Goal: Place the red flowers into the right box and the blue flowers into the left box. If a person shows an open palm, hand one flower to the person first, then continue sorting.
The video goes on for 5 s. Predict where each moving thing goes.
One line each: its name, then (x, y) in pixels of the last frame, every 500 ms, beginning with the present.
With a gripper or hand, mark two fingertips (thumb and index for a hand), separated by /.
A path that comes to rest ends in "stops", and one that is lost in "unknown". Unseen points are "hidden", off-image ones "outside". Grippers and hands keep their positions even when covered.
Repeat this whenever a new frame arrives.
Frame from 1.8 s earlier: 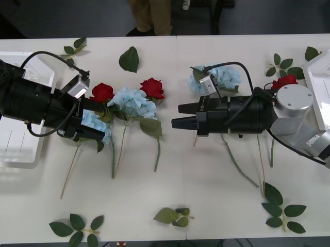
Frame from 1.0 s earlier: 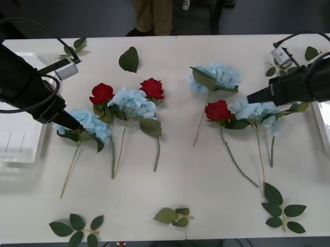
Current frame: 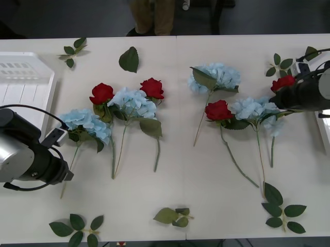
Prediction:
red rose: (280, 109) (280, 110) (280, 109) (288, 89) (327, 44) hidden hidden (329, 81) stops
blue hydrangea: (83, 137) (83, 137) (83, 137) (85, 135) (82, 133) (61, 109) (16, 67) (4, 73) (4, 90) (8, 97) (8, 97)
robot's left gripper: (70, 176)/(44, 165) (86, 171)/(61, 163) (87, 168)/(61, 160) (85, 160)/(72, 156) (78, 158)/(78, 158) (49, 133)/(49, 133) outside outside outside outside outside
robot's right gripper: (271, 102)/(290, 103) (269, 105)/(289, 106) (277, 107)/(278, 107) (277, 86)/(278, 86) outside outside outside (326, 90)/outside (319, 110)/outside (284, 148)/(294, 148) (253, 140)/(264, 137)

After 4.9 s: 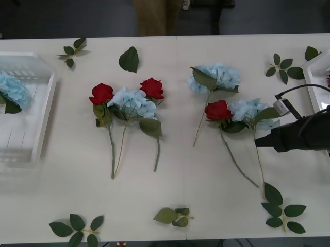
blue hydrangea: (255, 128) (253, 128) (250, 129) (235, 102) (217, 68) (199, 34) (180, 16) (178, 10) (173, 10) hidden hidden
green leaf sprig: (283, 210) (287, 211) (291, 213) stops
hand on the left: outside outside (157, 81)/(176, 92) (158, 81)/(175, 92) (159, 80)/(174, 92) (160, 80)/(173, 93) (169, 77)/(164, 87) (180, 68)/(178, 78) (177, 64)/(177, 74) outside outside
robot's left gripper: outside (61, 102)/(31, 101) (93, 122)/(62, 119) (99, 123)/(68, 122) (99, 122)/(69, 122) (100, 122)/(69, 122) (100, 122)/(69, 122) (100, 122)/(69, 122) (100, 122)/(69, 122) (104, 119)/(74, 119) (118, 126)/(91, 128)
robot's right gripper: (256, 143)/(266, 139) (241, 138)/(254, 133) (244, 134)/(244, 134) (259, 120)/(259, 120) (261, 78)/(261, 78) (192, 50)/(192, 50) (172, 21)/(173, 21) (170, 19)/(180, 18) (164, 24)/(187, 23) (231, 60)/(251, 62) (240, 121)/(255, 116)

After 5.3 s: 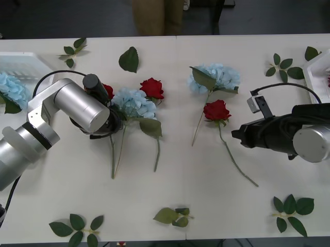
red rose: (223, 130) (223, 130) (226, 129) (246, 115) (289, 80) hidden hidden hidden (327, 96) hidden (326, 94)
red rose: (105, 117) (105, 117) (107, 116) (83, 120) (70, 95) (87, 70) (97, 63) (100, 61) (102, 58) stops
hand on the right: outside outside outside outside (213, 28)/(199, 47) (216, 52)/(202, 73) (217, 55)/(200, 75) (216, 56)/(198, 76) (217, 56)/(199, 76) (215, 55)/(197, 75) (212, 55)/(194, 74)
robot's left gripper: (120, 126)/(94, 128) (123, 121)/(99, 122) (112, 121)/(110, 121) (90, 124)/(89, 124) (66, 94)/(65, 93) (94, 77)/(94, 77) (101, 75)/(100, 75) (102, 74)/(102, 74) (104, 71)/(104, 71) stops
robot's right gripper: (234, 133)/(248, 128) (221, 128)/(235, 124) (219, 126)/(225, 124) (229, 121)/(229, 121) (327, 63)/(327, 63) outside outside outside (301, 88)/(319, 84) (230, 111)/(246, 112) (199, 112)/(213, 115)

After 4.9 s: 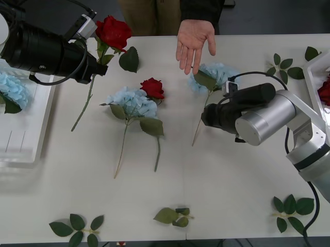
red rose: (102, 57) (102, 57) (102, 57) (102, 57) (102, 57) (102, 57) (102, 57) (102, 57) (106, 55) (127, 44) (148, 34)
blue hydrangea: (212, 90) (212, 90) (217, 74) (224, 48) (230, 22) (209, 12) (193, 4) (179, 1) (109, 1) hidden hidden
hand on the right: (213, 55)/(195, 74) (207, 55)/(189, 74) (206, 55)/(189, 75) (207, 55)/(193, 76) (209, 56)/(196, 78) (205, 57)/(195, 77) (201, 57)/(193, 74) (199, 54)/(191, 68) outside outside outside
robot's left gripper: (105, 70)/(105, 70) (105, 70)/(105, 70) (105, 70)/(105, 70) (105, 70)/(105, 70) (105, 70)/(105, 70) (105, 70)/(105, 70) (105, 70)/(105, 70) (105, 70)/(105, 70) (105, 70)/(105, 70) (128, 54)/(128, 54) (160, 46)/(160, 46)
robot's right gripper: (203, 116)/(217, 119) (197, 97)/(210, 101) (202, 102)/(203, 102) (214, 95)/(214, 95) (220, 39)/(220, 39) (190, 8)/(190, 8) (187, 8)/(190, 7) (171, 8)/(201, 4) (210, 52)/(234, 49) (236, 93)/(258, 98) (225, 101)/(237, 96)

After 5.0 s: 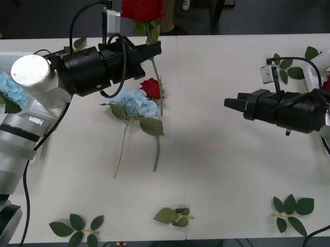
red rose: (148, 34) (163, 37) (175, 43) (179, 45) (183, 44) (216, 36) (257, 28) (261, 15) (233, 7) (198, 5) (177, 4)
hand on the left: outside outside outside outside outside outside (181, 73)/(196, 84) (177, 76)/(192, 87) (171, 77)/(186, 89) (167, 75)/(181, 88) (164, 73)/(173, 85)
robot's left gripper: (160, 46)/(160, 46) (176, 43)/(176, 43) (191, 54)/(191, 54) (194, 58)/(194, 58) (199, 58)/(188, 57) (203, 59)/(184, 56) (203, 60)/(183, 57) (151, 98)/(137, 82) (97, 107)/(79, 100) (91, 120)/(64, 120) (93, 122)/(66, 120)
robot's right gripper: (225, 101)/(237, 96) (224, 97)/(228, 88) (197, 95)/(202, 83) (187, 90)/(187, 90) (188, 89)/(188, 89) (236, 72)/(236, 72) (280, 62)/(280, 62) (260, 33)/(260, 33) (220, 1)/(221, 1) (176, 24)/(177, 23) (175, 26)/(175, 26)

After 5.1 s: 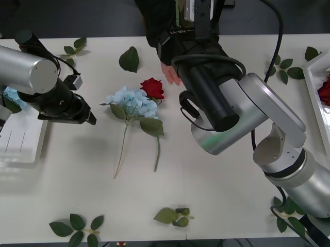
blue hydrangea: (133, 118) (133, 118) (133, 118) (133, 118) (133, 118) (133, 118) (133, 118) (116, 110) (76, 90) (35, 69) hidden
hand on the left: (164, 73)/(171, 83) (165, 4)/(159, 9) (183, 5)/(187, 8) outside outside outside outside outside outside outside outside
robot's left gripper: (93, 122)/(66, 120) (93, 122)/(66, 120) (94, 121)/(67, 119) (99, 122)/(73, 121) (117, 127)/(91, 123) (136, 139)/(109, 135) (138, 135)/(113, 133) (129, 129)/(123, 128) (114, 131)/(113, 131) (46, 92)/(45, 92) outside
robot's right gripper: (175, 26)/(175, 26) (175, 26)/(175, 26) (172, 25)/(174, 24) (155, 26)/(190, 23) (188, 54)/(217, 62) (205, 78)/(224, 73) (208, 99)/(221, 87) (210, 97)/(223, 85) (211, 96)/(223, 84) stops

